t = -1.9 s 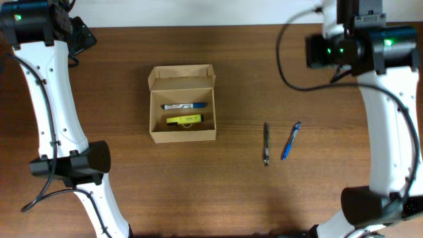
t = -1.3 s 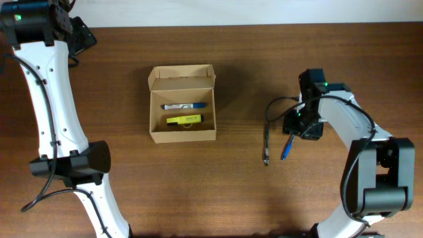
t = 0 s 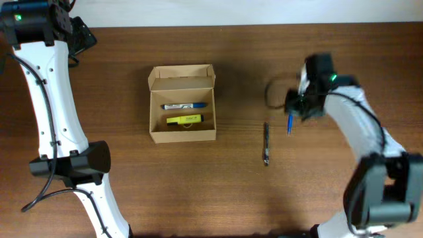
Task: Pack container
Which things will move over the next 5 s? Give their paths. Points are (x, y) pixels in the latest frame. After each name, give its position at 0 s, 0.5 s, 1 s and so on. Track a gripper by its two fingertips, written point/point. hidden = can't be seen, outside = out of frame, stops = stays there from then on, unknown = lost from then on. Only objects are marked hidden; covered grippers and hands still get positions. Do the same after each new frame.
blue ballpoint pen: (291, 115) hidden hidden hidden (182, 139) stops
cardboard box with hinged lid: (182, 104) (182, 104) (184, 107) (186, 110) (187, 113) stops
blue and white marker: (184, 106) (184, 106) (185, 111) (186, 116) (187, 122) stops
robot's right gripper: (291, 109)/(291, 109) (232, 72)/(232, 72) (184, 112)/(184, 112) (183, 130)/(183, 126) (175, 113)/(182, 100) (224, 77)/(240, 72) (264, 104)/(278, 102) (268, 122)/(285, 122) (264, 149)/(278, 151) (263, 145)/(277, 148) (265, 148)/(277, 149)

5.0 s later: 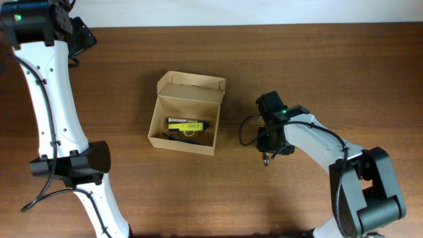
black ballpoint pen: (266, 143) (269, 143) hidden hidden hidden hidden (192, 138) stops
robot's left gripper: (45, 65)/(80, 44) (45, 65)/(80, 44) (45, 65)/(80, 44) (45, 65)/(80, 44) (45, 65)/(80, 44) (45, 65)/(80, 44) (45, 65)/(80, 44) (80, 52)/(88, 47) (131, 75)/(131, 75) (152, 95)/(152, 95) (159, 96)/(159, 96)
robot's right gripper: (265, 148)/(277, 149) (268, 150)/(271, 150) (267, 120)/(267, 120) (237, 85)/(237, 84) (196, 111)/(196, 111) (196, 133)/(198, 124) (189, 115)/(196, 99) (266, 43)/(266, 43) (272, 68)/(272, 68) (267, 75)/(267, 75) (269, 75)/(269, 75)

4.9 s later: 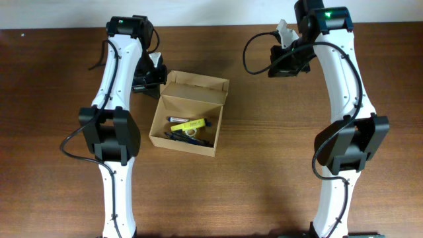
cardboard box with hinged lid: (189, 114) (189, 114) (189, 114) (187, 112) (184, 112) (184, 112) (184, 111) (183, 105) (180, 98) (180, 107) (181, 119)
robot's left gripper: (160, 96)/(160, 96) (148, 95)/(148, 95) (146, 95)/(146, 95) (146, 95)/(146, 95) (140, 89)/(140, 89) (143, 94)/(143, 94) (153, 94)/(153, 94) (156, 79)/(156, 79) (151, 61)/(151, 61) (156, 54)/(156, 54) (160, 45)/(160, 45)
robot's right gripper: (269, 75)/(269, 75) (268, 83)/(268, 83) (235, 106)/(235, 106) (217, 81)/(217, 81) (232, 87)/(232, 87) (232, 94)/(232, 94) (222, 101)/(222, 101) (208, 82)/(208, 82) (205, 71)/(205, 71) (202, 73)/(202, 73) (209, 85)/(209, 85)

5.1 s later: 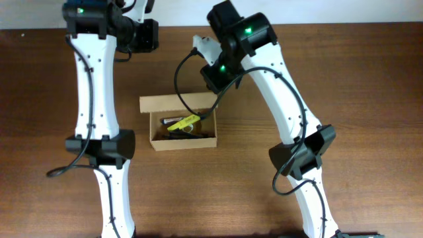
robot's left gripper: (158, 43)/(158, 43) (132, 58)/(132, 58) (152, 96)/(152, 96) (166, 126)/(166, 126) (166, 125)/(166, 125) (133, 45)/(139, 45) (69, 17)/(116, 13) (70, 26)/(117, 21) (71, 32)/(118, 27) stops
robot's right gripper: (208, 87)/(208, 87) (218, 85)/(218, 85) (217, 109)/(217, 109) (218, 126)/(218, 126) (219, 124)/(219, 124) (248, 44)/(248, 44) outside (277, 3)/outside (277, 7)/outside (354, 69)/(419, 58) (323, 144)/(365, 146)

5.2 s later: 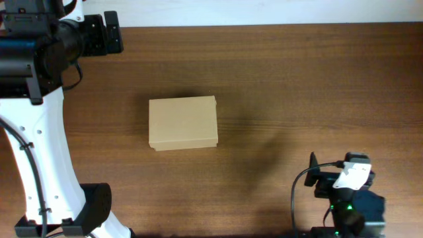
robot's left gripper: (71, 32)/(117, 27) (71, 32)/(118, 27) (71, 32)/(118, 27) (72, 45)/(118, 40) (52, 100)/(104, 94) (74, 136)/(118, 131) (92, 142)/(130, 137) (100, 147)/(136, 143) (103, 151)/(138, 146) stops
robot's right gripper: (312, 154)/(350, 157) (303, 159)/(337, 161) stops

